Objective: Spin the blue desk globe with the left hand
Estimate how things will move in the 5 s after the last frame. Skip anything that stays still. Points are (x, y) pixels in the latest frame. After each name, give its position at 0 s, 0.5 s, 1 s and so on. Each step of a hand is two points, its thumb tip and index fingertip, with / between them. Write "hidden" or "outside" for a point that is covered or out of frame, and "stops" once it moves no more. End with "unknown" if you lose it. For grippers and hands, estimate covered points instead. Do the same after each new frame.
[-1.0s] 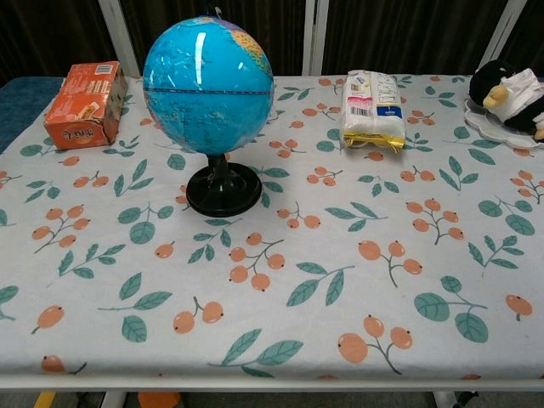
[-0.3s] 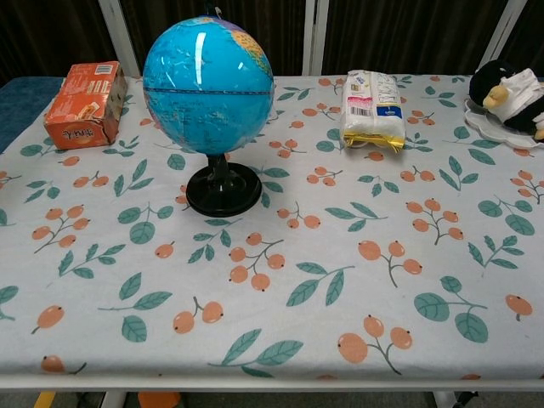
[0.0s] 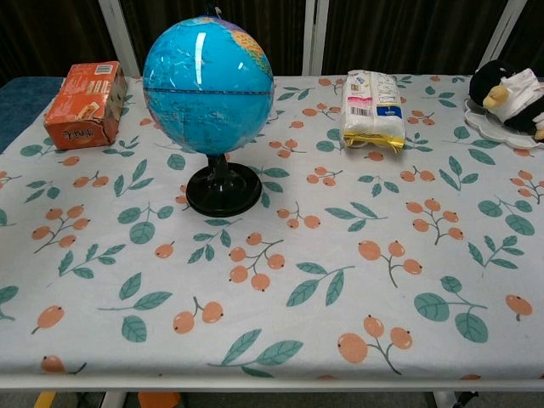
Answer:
left robot hand: outside (82, 165)/(136, 9) (118, 177)/(180, 28) (117, 179)/(177, 35) (108, 181)/(164, 45) (70, 177)/(114, 54) (71, 146)/(107, 10) (118, 171)/(176, 21) (127, 182)/(186, 38) (101, 174)/(149, 40) (79, 154)/(116, 20)

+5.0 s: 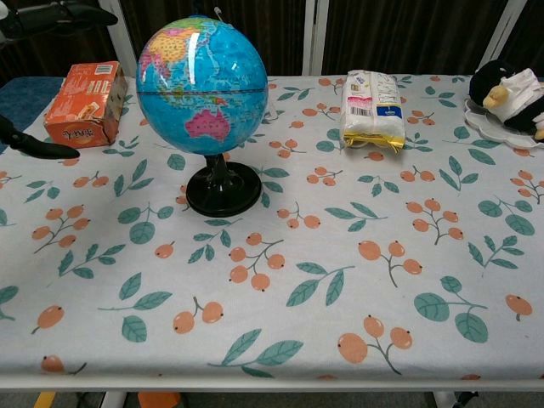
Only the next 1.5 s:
left robot hand: (79, 154)/(116, 20) (111, 164)/(174, 0) (128, 184)/(193, 31) (119, 184)/(177, 42)

